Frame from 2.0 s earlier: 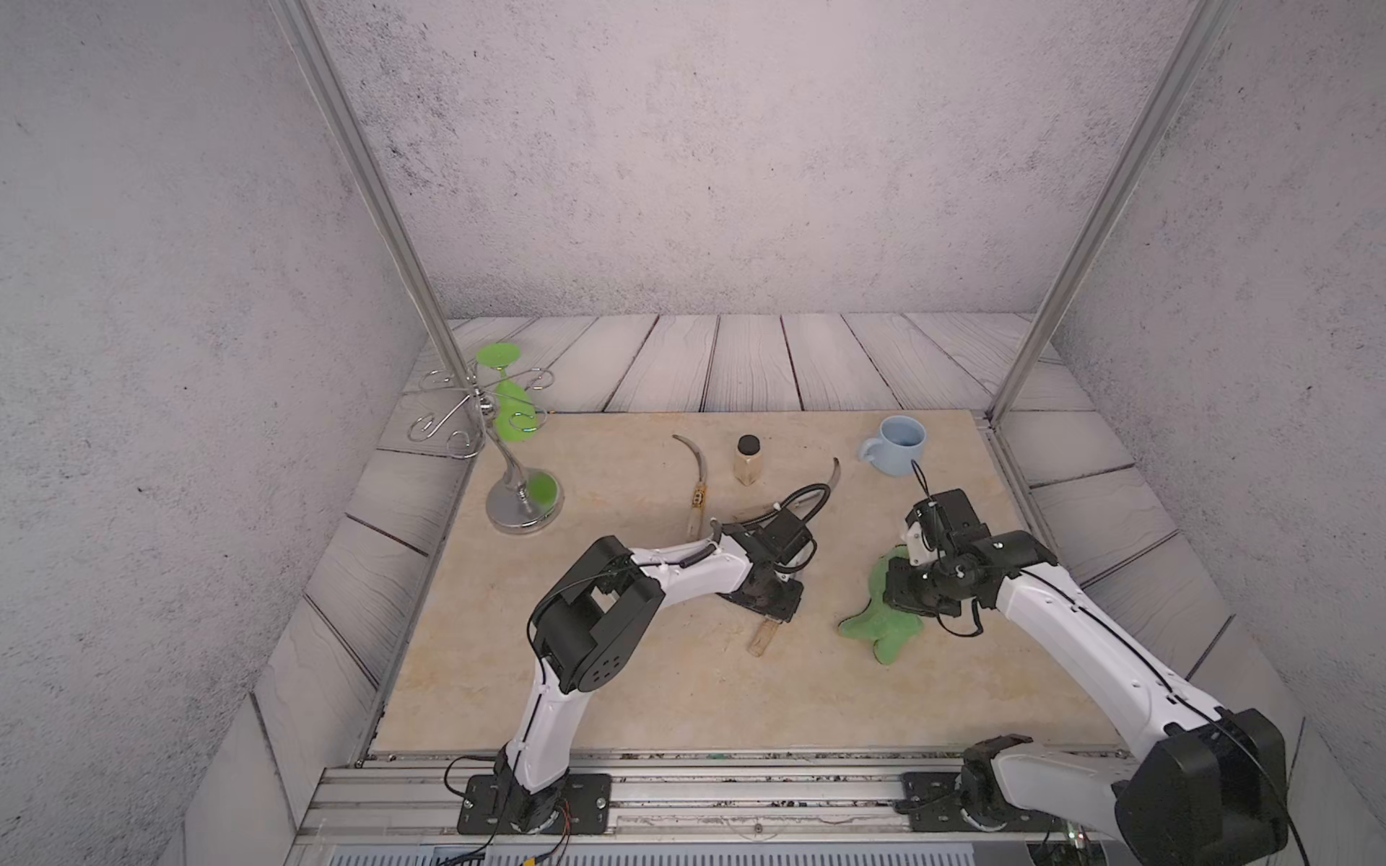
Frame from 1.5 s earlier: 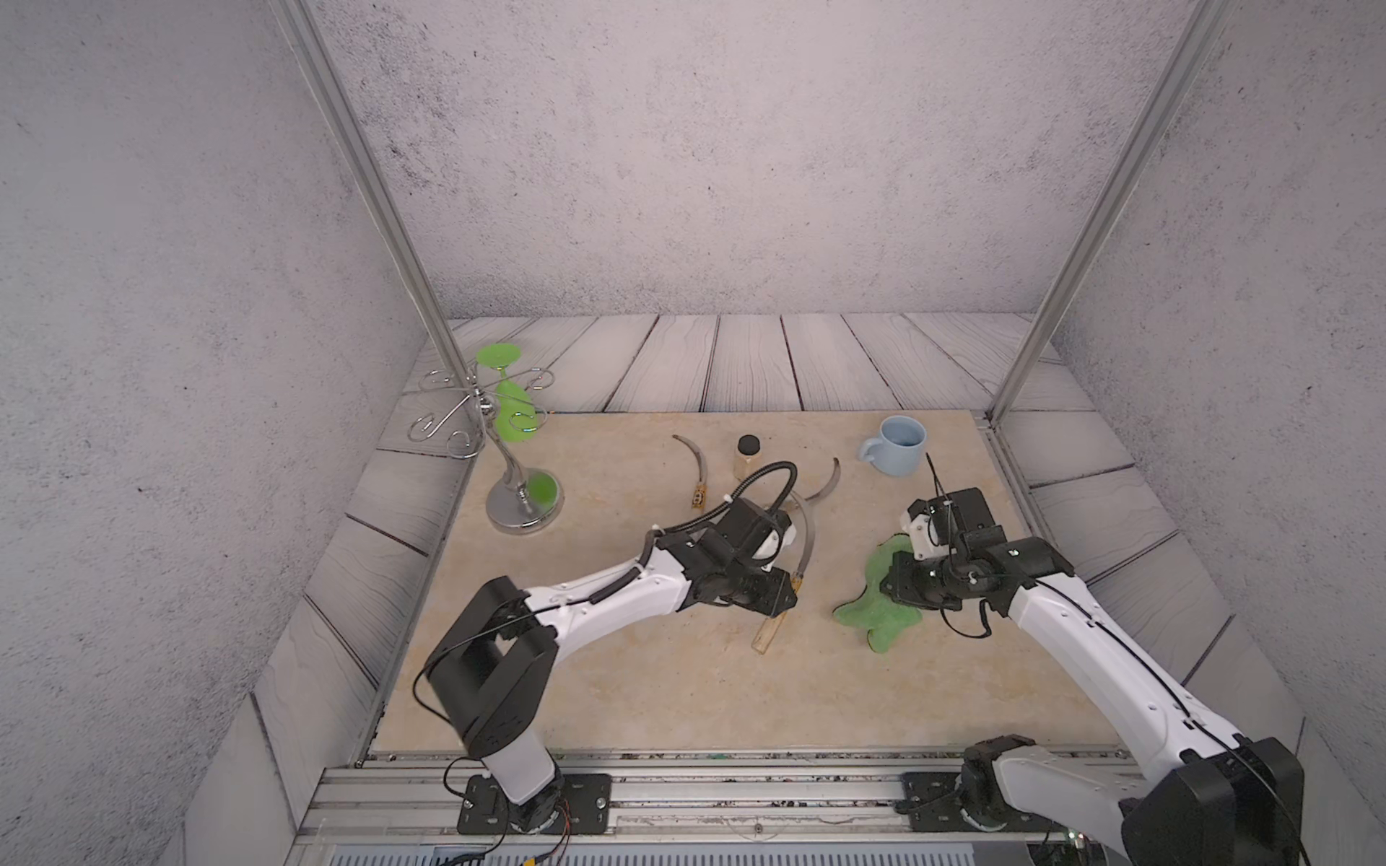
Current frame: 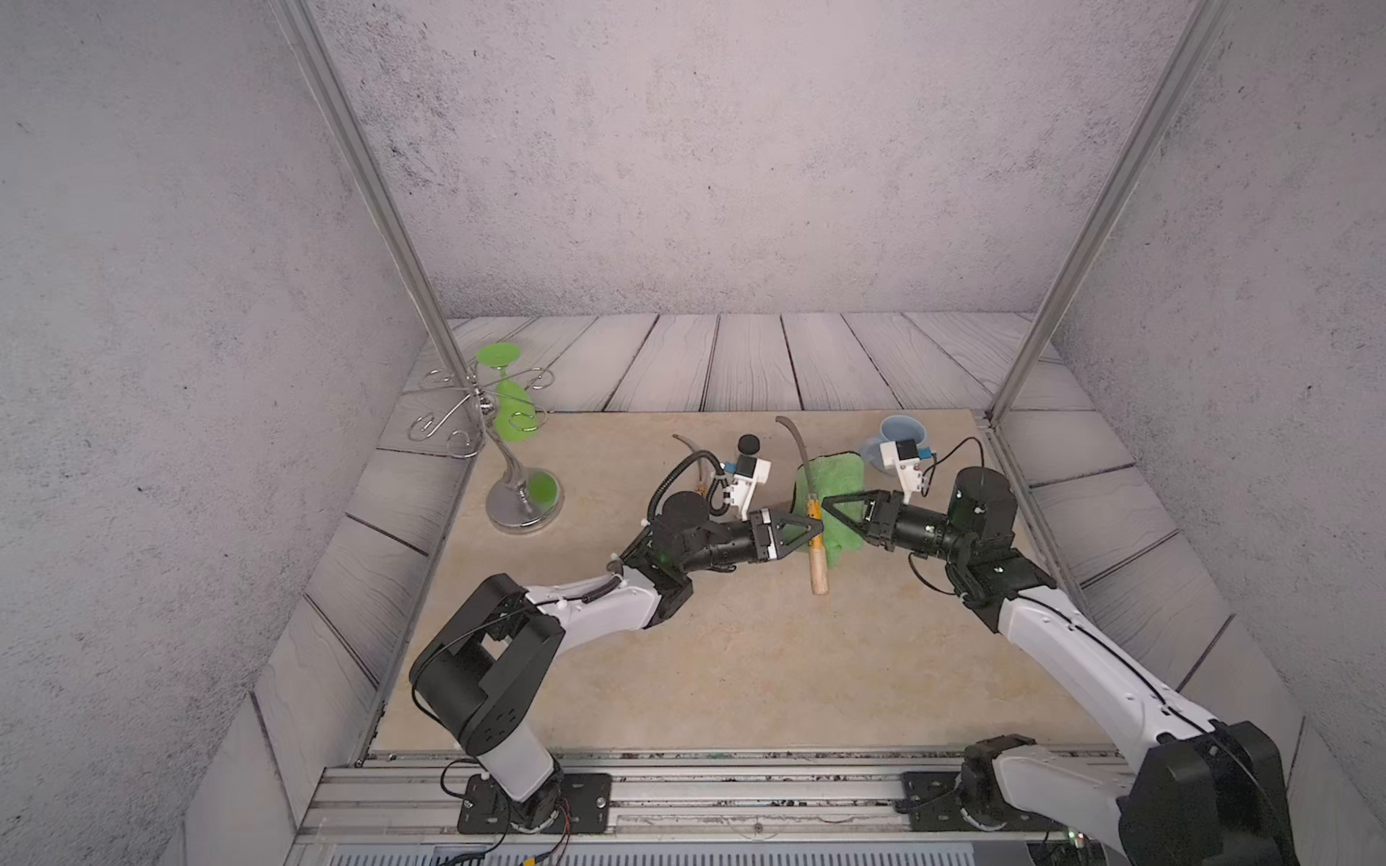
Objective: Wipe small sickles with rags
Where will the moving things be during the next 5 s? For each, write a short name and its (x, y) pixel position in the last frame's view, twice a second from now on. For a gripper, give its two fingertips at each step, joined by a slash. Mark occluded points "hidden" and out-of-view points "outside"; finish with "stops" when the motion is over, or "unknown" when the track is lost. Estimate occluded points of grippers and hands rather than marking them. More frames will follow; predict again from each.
small sickle with wooden handle: (812, 509) (796, 470) (793, 471) (802, 506) (803, 518) (783, 470) (756, 442) (743, 460) (751, 489) (768, 520) (786, 546)
green rag: (829, 504) (816, 544) (813, 546) (818, 515) (822, 507) (814, 539) (808, 569) (813, 581) (823, 598) (836, 606) (847, 613)
robot's left gripper: (816, 525)/(820, 523) (805, 478)/(808, 476) (788, 500)/(791, 499) (805, 537)/(808, 535) (812, 536)/(815, 535) (795, 490)/(798, 487) (760, 447)/(762, 444) (750, 480)/(752, 478) (749, 500)/(752, 498) (752, 513)/(754, 511) (786, 572)/(789, 571)
robot's right gripper: (822, 504)/(823, 506) (809, 536)/(810, 537) (837, 526)/(839, 528) (816, 495)/(817, 496) (812, 511)/(814, 512) (803, 553)/(805, 553) (809, 585)/(812, 586) (801, 563)/(805, 566) (831, 594)/(850, 600) (875, 600)/(911, 604) (840, 550)/(865, 554)

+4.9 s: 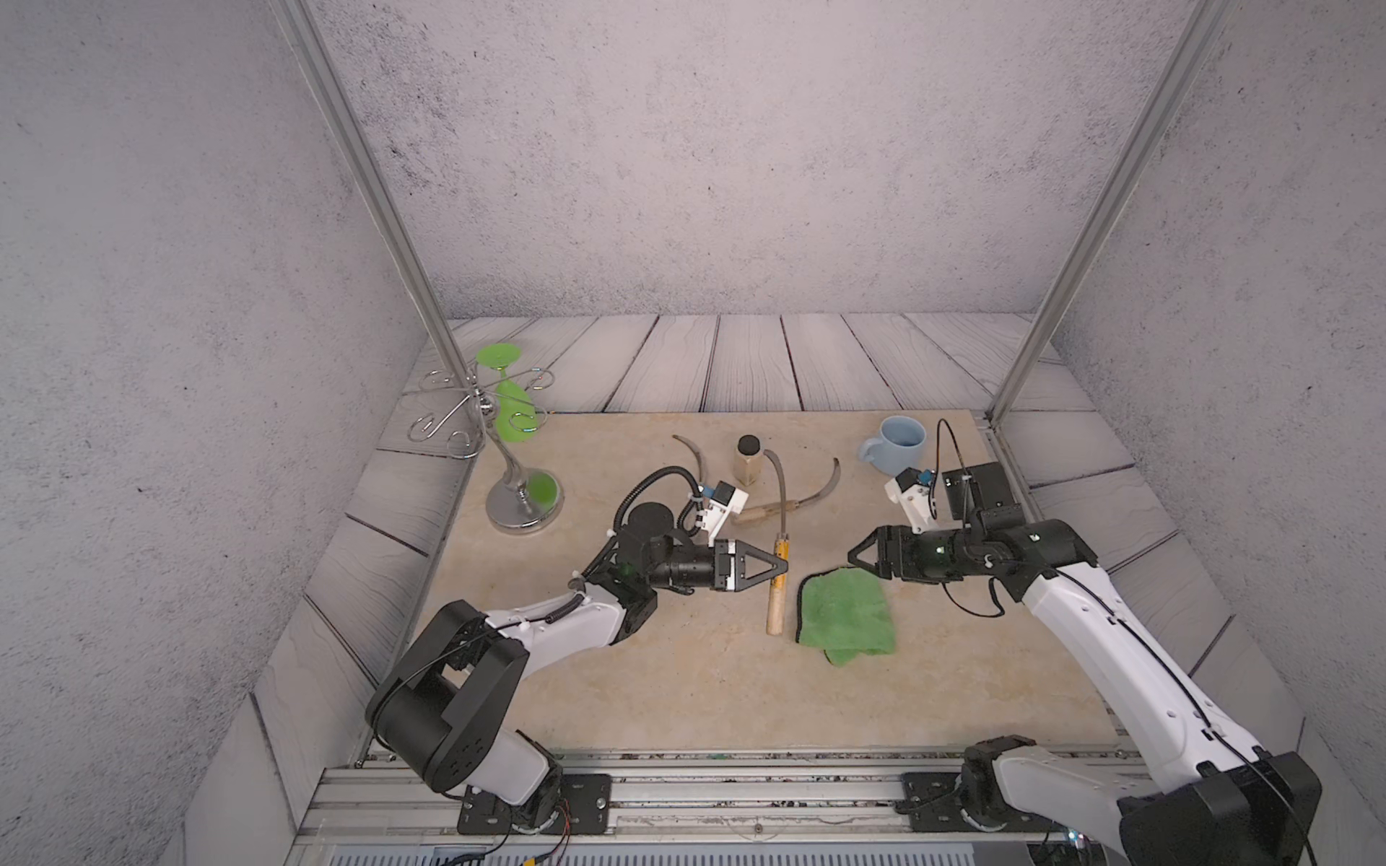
small sickle with wooden handle: (782, 546) (801, 550) (806, 550) (812, 548) (818, 537) (807, 527) (798, 522) (782, 528) (766, 534) (751, 537) (751, 534)
robot's left gripper: (782, 565)/(786, 564) (802, 573)/(805, 573) (810, 573)/(814, 573) (810, 569)/(815, 569) (803, 559)/(814, 560) (806, 559)/(818, 561) (808, 555)/(821, 556) (810, 554)/(816, 555) (807, 559)/(813, 560) (764, 570)/(770, 569) (763, 564)/(769, 565)
robot's right gripper: (850, 556)/(878, 561) (810, 547)/(830, 550) (795, 550)/(807, 551) (797, 547)/(804, 548) (804, 530)/(812, 533) (796, 515)/(804, 519) (784, 513)/(792, 518) (782, 511)/(790, 516) (792, 518)/(821, 527) (846, 563)/(892, 567) (860, 595)/(906, 603)

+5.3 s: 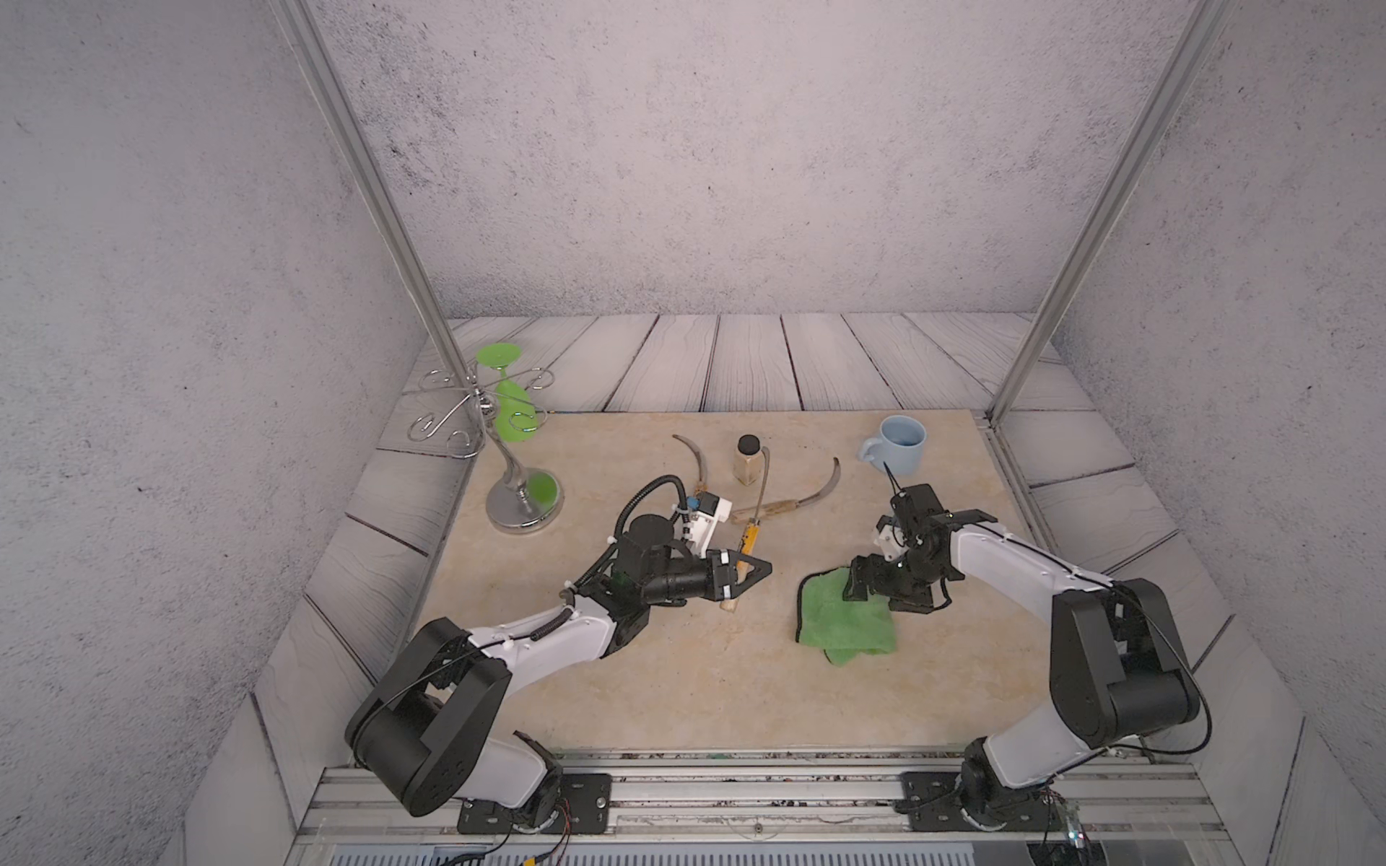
small sickle with wooden handle: (751, 533) (754, 538) (762, 548) (790, 569) (808, 573) (813, 547) (813, 520) (805, 536) (803, 553) (823, 571) (833, 564)
green rag: (847, 613) (835, 609) (829, 578) (829, 517) (827, 481) (827, 468) (830, 465) (833, 471) (836, 472) (839, 456) (842, 447)
robot's left gripper: (764, 567)/(770, 567) (764, 572)/(770, 573) (772, 585)/(779, 586) (797, 615)/(804, 616) (819, 616)/(825, 618) (829, 591)/(835, 592) (830, 541)/(835, 542) (792, 539)/(797, 539) (816, 598)/(821, 602) (834, 619)/(840, 623) (847, 610)/(853, 614)
robot's right gripper: (845, 597)/(889, 607) (841, 599)/(852, 603) (837, 563)/(840, 564) (838, 493)/(840, 495) (827, 463)/(828, 465) (830, 466)/(830, 468) (827, 464)/(826, 466) (851, 464)/(851, 465) (846, 460)/(846, 462) (844, 445)/(844, 447) (845, 446)/(845, 448)

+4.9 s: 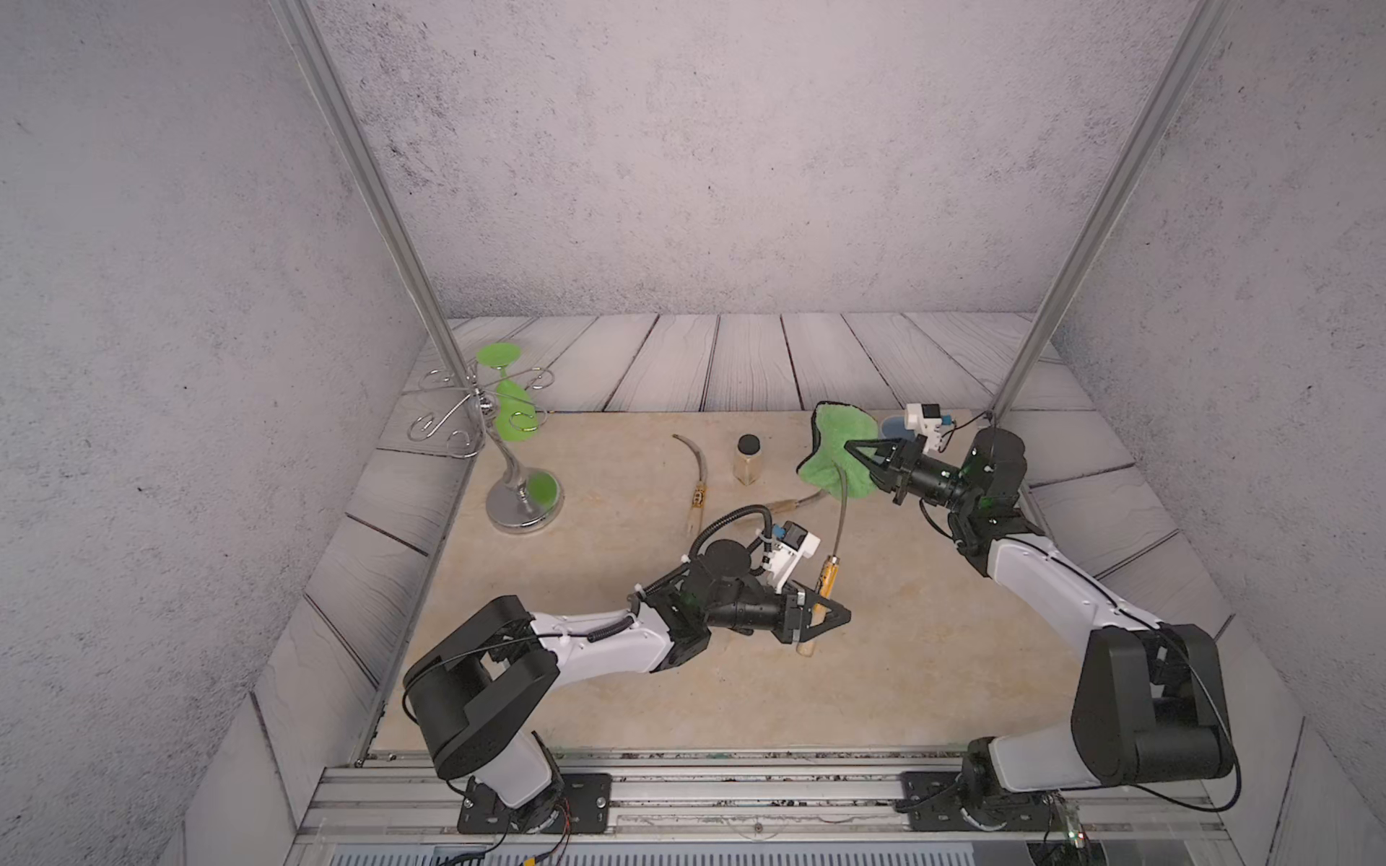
small sickle with wooden handle: (832, 567) (834, 542) (826, 505) (804, 487) (767, 496) (810, 546) (833, 555) (836, 540) (832, 520) (820, 493) (813, 484)
robot's left gripper: (844, 612)/(850, 615) (851, 585)/(857, 589) (845, 547)/(851, 549) (825, 501)/(830, 501) (778, 525)/(781, 524) (836, 600)/(840, 604) (852, 604)/(857, 608) (859, 586)/(864, 590) (851, 559)/(856, 561) (838, 531)/(843, 532) (835, 521)/(839, 522)
robot's right gripper: (844, 447)/(844, 449) (849, 435)/(848, 438) (838, 443)/(838, 445) (824, 466)/(824, 467) (864, 460)/(863, 463) (859, 436)/(859, 438) (858, 432)/(858, 435) (854, 431)/(853, 433) (846, 434)/(845, 437) (826, 451)/(825, 453) (819, 457)/(818, 459)

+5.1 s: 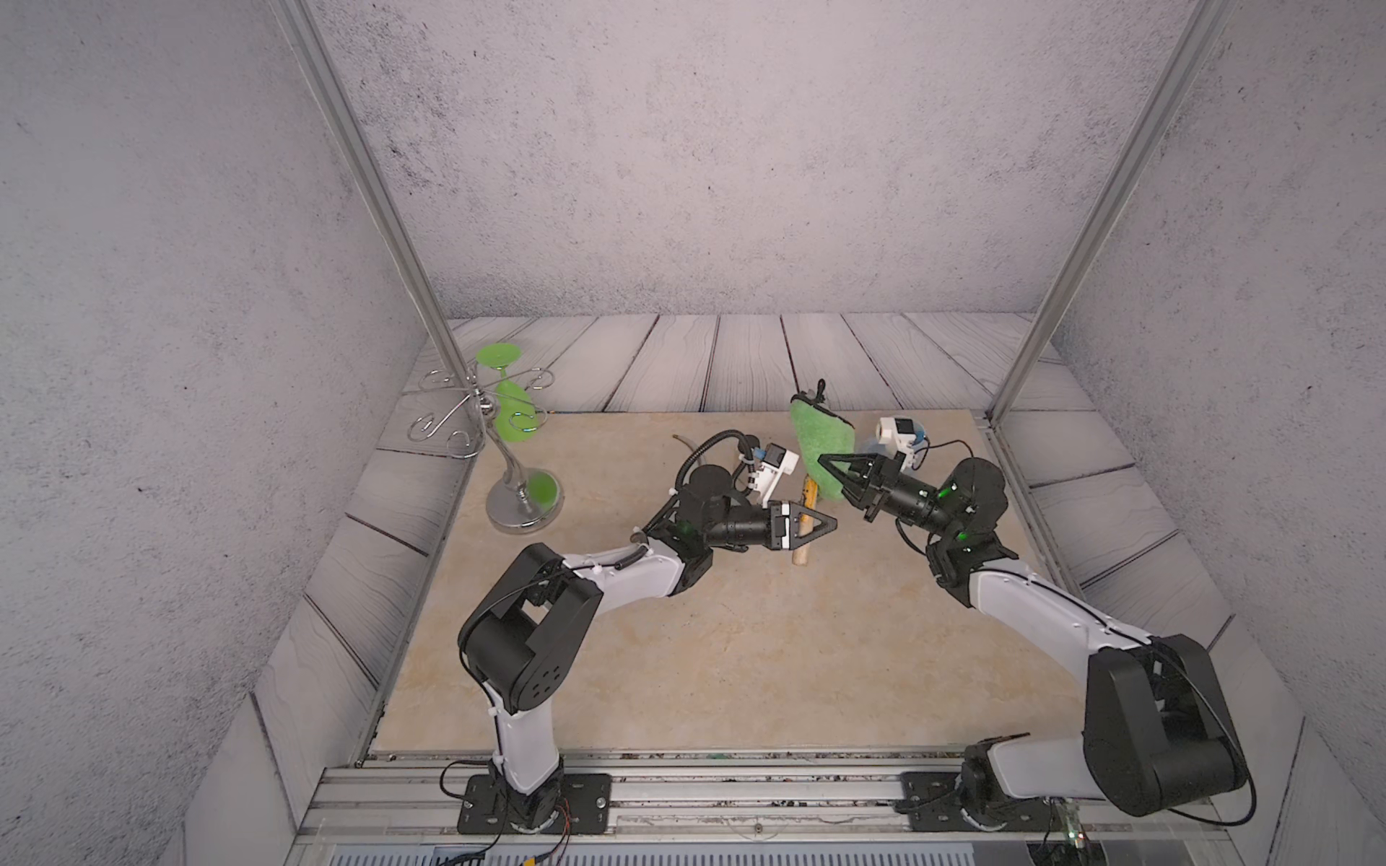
small sickle with wooden handle: (812, 483) (760, 444) (741, 450) (721, 470) (711, 491) (705, 507) (699, 515) (683, 527) (669, 522) (658, 515) (653, 508)
green rag: (823, 442) (808, 470) (819, 502) (830, 530) (832, 561) (834, 581) (844, 585) (857, 589) stops
robot's left gripper: (831, 520)/(835, 520) (786, 478)/(790, 478) (769, 483)/(772, 482) (749, 512)/(754, 514) (728, 543)/(735, 545) (725, 545)/(733, 547) (717, 556)/(726, 558) (692, 567)/(702, 567) (675, 557)/(685, 556) (661, 544)/(670, 542) (659, 540)/(669, 537)
robot's right gripper: (817, 461)/(817, 463) (816, 484)/(816, 486) (833, 497)/(833, 499) (843, 520)/(843, 522) (835, 548)/(836, 550) (835, 572)/(839, 575) (849, 571)/(872, 582) (882, 560)/(919, 571) (892, 561)/(932, 571) stops

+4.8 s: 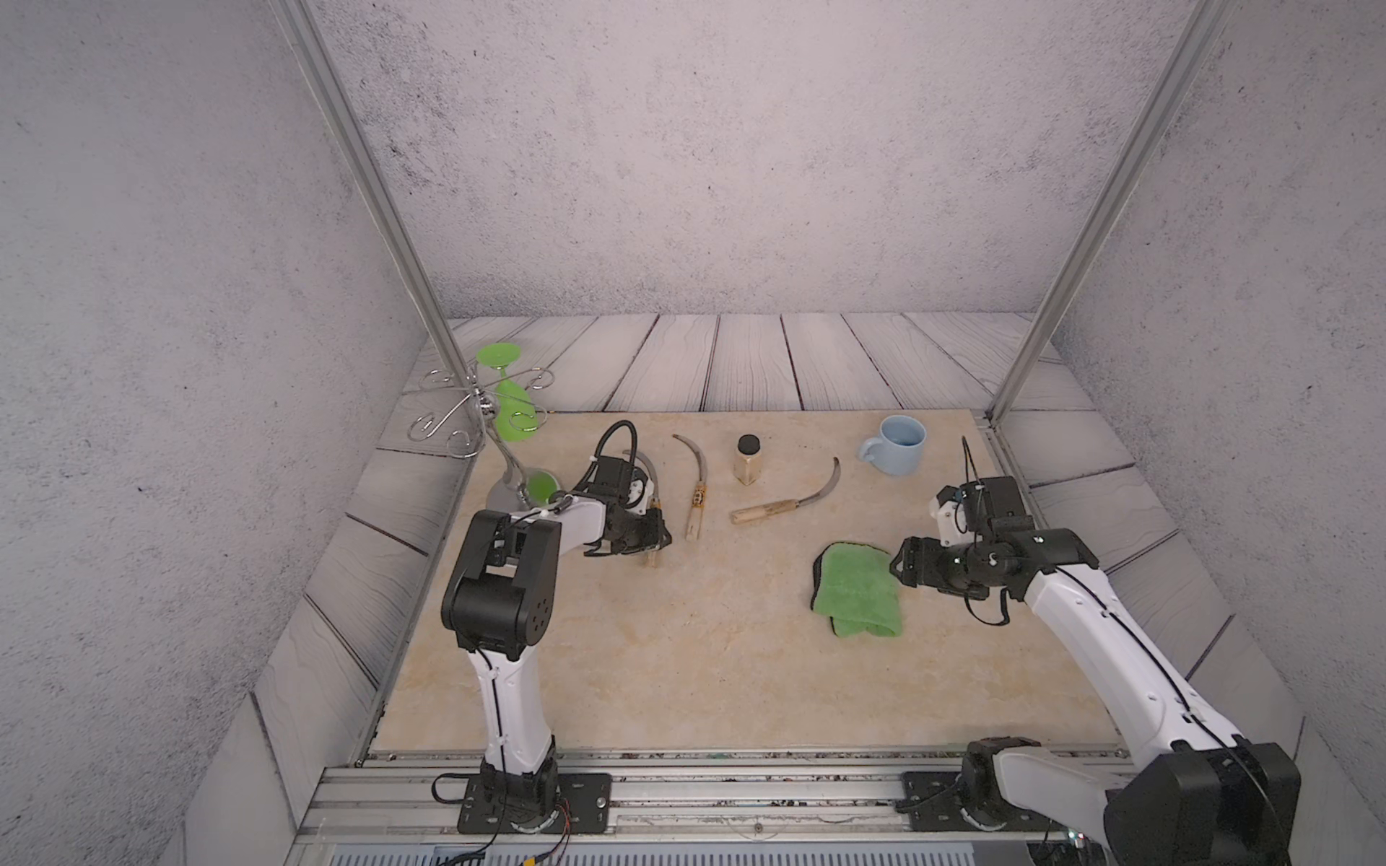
robot's left gripper: (661, 544)/(670, 541) (660, 534)/(669, 532) (658, 528)/(672, 524) (655, 526)/(670, 522) (641, 501)/(665, 495) (607, 498)/(637, 493) (555, 519)/(591, 515) (509, 536)/(567, 527) (526, 532)/(580, 527) stops
robot's right gripper: (893, 568)/(936, 578) (891, 570)/(933, 580) (888, 574)/(931, 584) (887, 575)/(931, 585) (886, 572)/(938, 585) (897, 565)/(952, 576) (907, 539)/(964, 546) (904, 531)/(961, 537) (907, 525)/(964, 531) (906, 521)/(963, 526) (912, 537)/(969, 542)

